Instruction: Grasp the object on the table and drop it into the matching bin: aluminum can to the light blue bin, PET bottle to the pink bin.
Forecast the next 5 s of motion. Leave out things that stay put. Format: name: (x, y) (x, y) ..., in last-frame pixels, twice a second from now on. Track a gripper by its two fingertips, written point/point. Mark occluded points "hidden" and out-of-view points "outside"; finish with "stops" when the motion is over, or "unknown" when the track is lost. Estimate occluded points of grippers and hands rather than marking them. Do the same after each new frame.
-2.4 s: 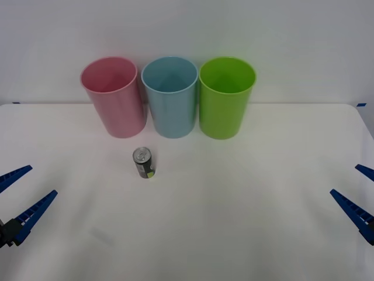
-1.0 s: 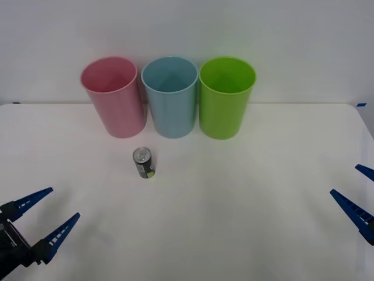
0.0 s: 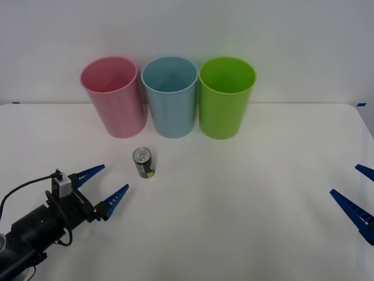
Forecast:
black aluminum can: (144, 163) (144, 163) (144, 163) (144, 163) (144, 163) (144, 163) (145, 164) (138, 163) (121, 153) (102, 137) (89, 98)
robot's left gripper: (127, 186)/(105, 168) (142, 180)/(120, 162) (149, 175)/(127, 157) (157, 172)/(135, 155) (163, 171)/(141, 154) (162, 170)/(143, 155) (153, 163)/(151, 161) (149, 160)/(148, 159) (131, 155)/(130, 153) (113, 136)/(111, 135) (100, 94)/(98, 93)

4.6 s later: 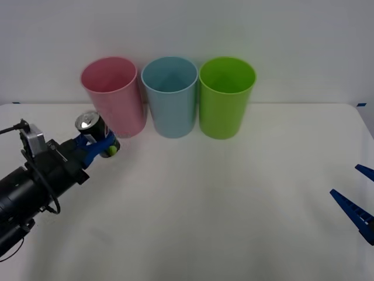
black aluminum can: (98, 134) (89, 90) (111, 54) (139, 34) (153, 26) (159, 25) hidden hidden hidden hidden hidden
robot's left gripper: (109, 129)/(107, 128) (101, 83)/(99, 83) (123, 51)/(121, 50) (151, 30)/(148, 29) (167, 23)/(165, 23) (169, 23)/(166, 22) (178, 23)/(158, 16) (185, 26)/(154, 16) (173, 37)/(144, 28) (142, 59)/(115, 48) (98, 113)/(72, 94)

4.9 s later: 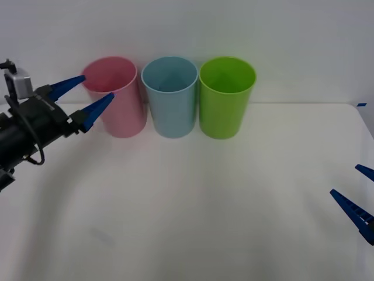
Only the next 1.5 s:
robot's left gripper: (110, 97)/(84, 80) (66, 157)/(43, 133) (29, 201)/(5, 170) (11, 221)/outside

